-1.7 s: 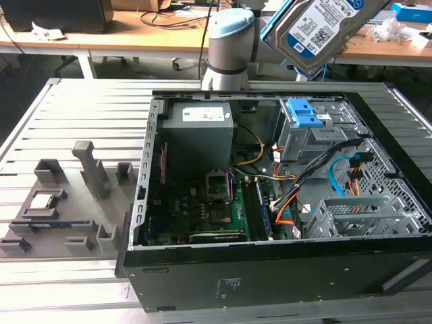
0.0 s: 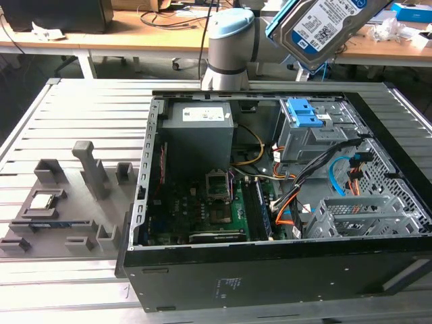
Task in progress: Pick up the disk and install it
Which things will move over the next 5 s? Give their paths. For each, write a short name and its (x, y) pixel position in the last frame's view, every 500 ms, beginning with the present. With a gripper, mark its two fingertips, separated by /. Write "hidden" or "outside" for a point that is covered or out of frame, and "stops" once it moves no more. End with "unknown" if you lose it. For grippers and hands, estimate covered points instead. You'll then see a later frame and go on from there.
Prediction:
hard disk in blue caddy: (331, 15) (334, 18) (338, 23) (343, 29) (349, 36) (355, 44) (363, 54) (372, 71) (385, 86) (407, 97) (412, 97)
gripper: outside outside outside outside outside/(376, 4) (374, 3)/(385, 11) (387, 13)/(399, 22) (399, 25)/(414, 34) (422, 46)/outside outside outside

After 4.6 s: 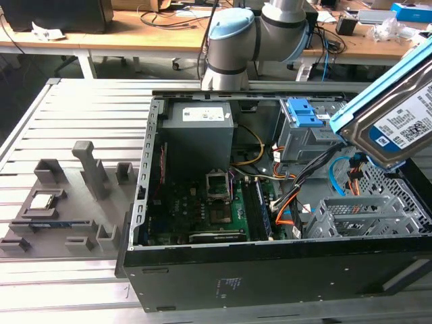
hard disk in blue caddy: (412, 99) (412, 96) (413, 93) (415, 96) (421, 109) (425, 120) (427, 128) (429, 135) (429, 140) stops

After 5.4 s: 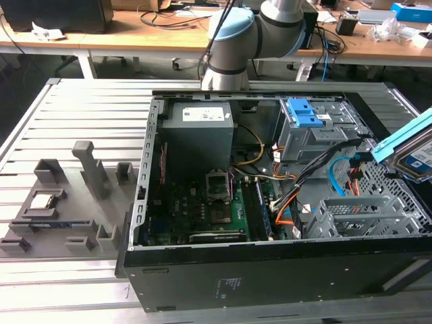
hard disk in blue caddy: (424, 140) (420, 140) (415, 138) (411, 137) (407, 136) (404, 136) (402, 136) (402, 136) (402, 136) (404, 140) (408, 146)
gripper: outside outside outside (430, 105)/outside (419, 109)/outside (413, 111)/(426, 126) (409, 112)/(422, 127) (409, 113)/(422, 127) (408, 113)/(421, 128) (410, 115)/(423, 130) (418, 121)/outside

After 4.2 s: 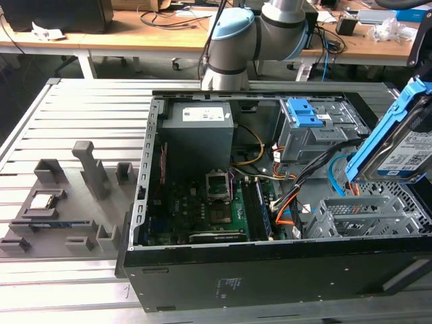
hard disk in blue caddy: (402, 136) (405, 142) (408, 145) (406, 143) (398, 145) (393, 147) (389, 149) (389, 149) (389, 150) (389, 151) (387, 155)
gripper: (408, 113)/(421, 128) (412, 118)/(426, 133) (420, 116)/outside (416, 121)/(431, 137) (404, 122)/(418, 139) (399, 126)/(412, 143) (397, 127)/(410, 144) (397, 127)/(410, 144) (397, 127)/(410, 144) (397, 128)/(410, 145) (395, 132)/(409, 149)

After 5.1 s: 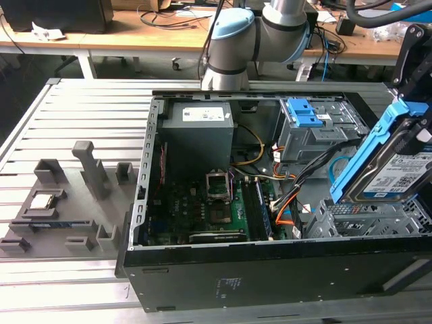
hard disk in blue caddy: (387, 156) (384, 162) (382, 168) (379, 174) (375, 181) (371, 189) (367, 196) (363, 203) (360, 209) (356, 216) (354, 220)
gripper: (395, 133)/(408, 150) (392, 139)/(404, 156) (389, 144)/(401, 161) (384, 151)/(395, 168) (378, 159)/(388, 176) (372, 168)/(382, 185) (368, 173)/(377, 190) (364, 179)/(373, 195) (363, 177)/(374, 198) (368, 187)/(368, 188) (368, 187)/(368, 187)

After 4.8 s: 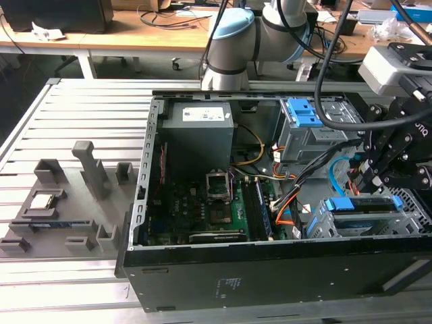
gripper: (368, 187)/(368, 187) (368, 187)/(368, 187) (372, 187)/(372, 187) (386, 182)/(386, 182) (392, 174)/(392, 175) (375, 153)/(376, 153) (372, 151)/(373, 151) (363, 155)/(369, 163) (363, 156)/(369, 164) stops

